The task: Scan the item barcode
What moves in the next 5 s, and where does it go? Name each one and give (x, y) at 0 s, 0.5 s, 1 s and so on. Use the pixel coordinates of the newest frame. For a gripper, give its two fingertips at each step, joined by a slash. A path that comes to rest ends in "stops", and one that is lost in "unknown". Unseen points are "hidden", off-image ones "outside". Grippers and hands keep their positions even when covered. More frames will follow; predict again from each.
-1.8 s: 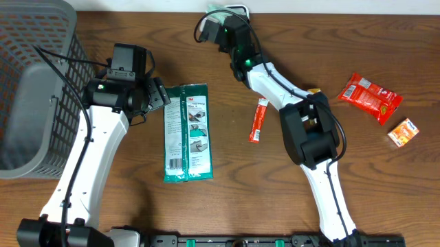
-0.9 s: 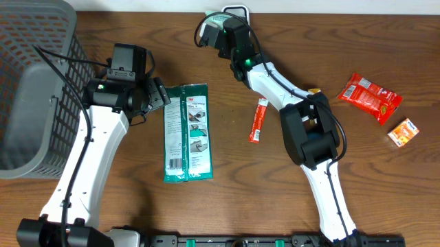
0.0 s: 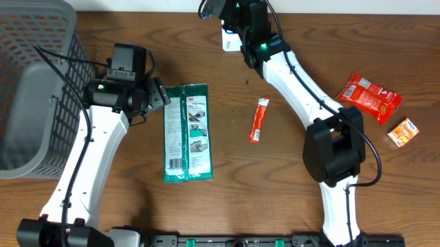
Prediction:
mint green wipes packet: hidden hidden (221, 17) (222, 10) hidden (308, 147) (308, 147) (317, 147) (337, 136) (355, 127) (362, 123)
green and yellow juice carton: hidden (316, 113) (316, 113) (316, 113) (316, 113) (316, 113) (316, 113) (316, 113) hidden (323, 105) (323, 105)
robot's right gripper: outside (232, 5)/(232, 5) (229, 24)/(229, 24) (226, 18)/(226, 18) (254, 17)/(254, 17) (312, 91)/(312, 91) (282, 132)/(289, 131) (295, 153)/(302, 152) (330, 152)/(333, 152) (344, 140)/(350, 141) (280, 104)/(295, 106)

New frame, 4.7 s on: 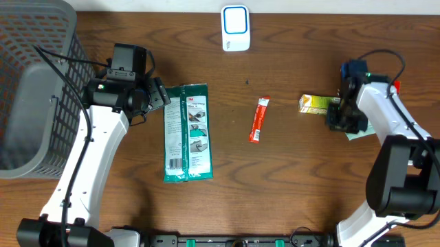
red stick sachet: (259, 119) (259, 119) (259, 119) (257, 120) (255, 120) (254, 120) (253, 120) (265, 120) (272, 120) (271, 121) (267, 124)
robot's left gripper: (131, 106)/(159, 95) (131, 106)/(159, 95) (131, 106)/(159, 95) (140, 101)/(167, 90) (199, 119)/(209, 118) (204, 124)/(214, 124) (169, 114)/(181, 113) (167, 113)/(181, 111) (163, 111)/(177, 109) stops
robot's right gripper: (332, 127)/(342, 129) (255, 100)/(270, 101) (255, 107)/(266, 108) (259, 108)/(269, 110) (256, 113)/(263, 114) (251, 118)/(261, 120) (251, 128)/(257, 129) (263, 126)/(263, 126) (280, 125)/(280, 125) (272, 133)/(276, 132) (262, 135)/(269, 133)

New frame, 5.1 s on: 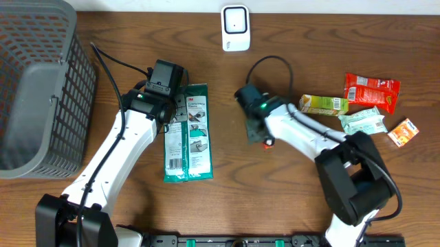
red stick sachet: (265, 125) (261, 121) (261, 121) (263, 121) (268, 123) (272, 125) (275, 126) (276, 126) (277, 128) stops
robot's right gripper: (262, 132)/(267, 131) (265, 123)/(265, 123) (267, 120)/(275, 120) (259, 128)/(266, 129) (280, 128)/(280, 128) (278, 135)/(282, 133) (252, 136)/(264, 131) (280, 126)/(280, 126) (278, 135)/(278, 135) (281, 135)/(281, 135) (281, 146)/(283, 146)

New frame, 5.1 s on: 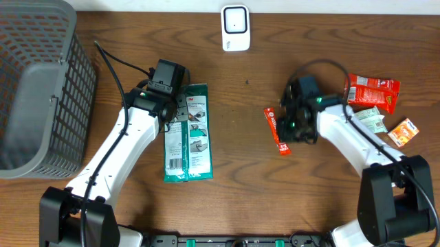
red stick sachet: (277, 131) (274, 131) (267, 130) (265, 130) (265, 130) (264, 130) (265, 133) (264, 138) (261, 141) (260, 143) (263, 141)
robot's left gripper: (162, 111)/(178, 109) (162, 112)/(178, 110) (162, 112)/(178, 110) (161, 114)/(178, 112) (161, 114)/(177, 112) (161, 114)/(177, 112) (160, 114)/(179, 112) (159, 114)/(179, 112) (158, 115)/(181, 112) (153, 116)/(184, 112) (153, 117)/(185, 112)
robot's right gripper: (281, 137)/(283, 136) (290, 146)/(291, 146) (240, 132)/(242, 132) (256, 150)/(256, 150) (251, 130)/(251, 130) (280, 106)/(280, 106) (275, 112)/(275, 112) (271, 153)/(273, 152) (260, 142)/(267, 141) (258, 147)/(268, 145) (261, 150)/(269, 149)

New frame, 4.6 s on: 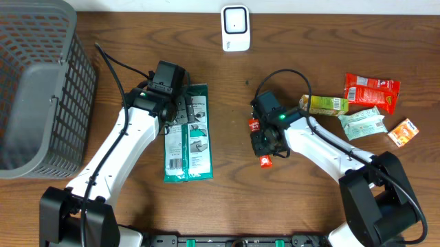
red stick sachet: (261, 143) (264, 141) (262, 142) (266, 90) (263, 48) (245, 36) (238, 32) (260, 24) (308, 21) (384, 82) (374, 115)
robot's right gripper: (257, 149)/(268, 146) (261, 150)/(270, 148) (261, 150)/(262, 150) (260, 119)/(260, 119) (252, 51)/(252, 51) (239, 39)/(239, 39) (239, 38)/(239, 38) (242, 43)/(242, 43) (318, 20)/(318, 20) (378, 94)/(380, 95) (365, 102)/(394, 112)

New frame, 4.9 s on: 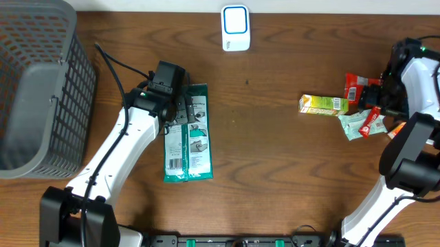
green and yellow juice carton: (323, 105) (323, 105) (315, 103) (302, 99) (289, 95) stops
robot's right gripper: (362, 111)/(392, 121) (369, 108)/(369, 108) (347, 112)/(348, 112) (315, 114)/(318, 114) (294, 112)/(308, 113) (285, 99)/(302, 98) (274, 100)/(289, 98) (272, 81)/(285, 78) (272, 86)/(282, 84) (276, 84)/(285, 82) (280, 88)/(287, 87)

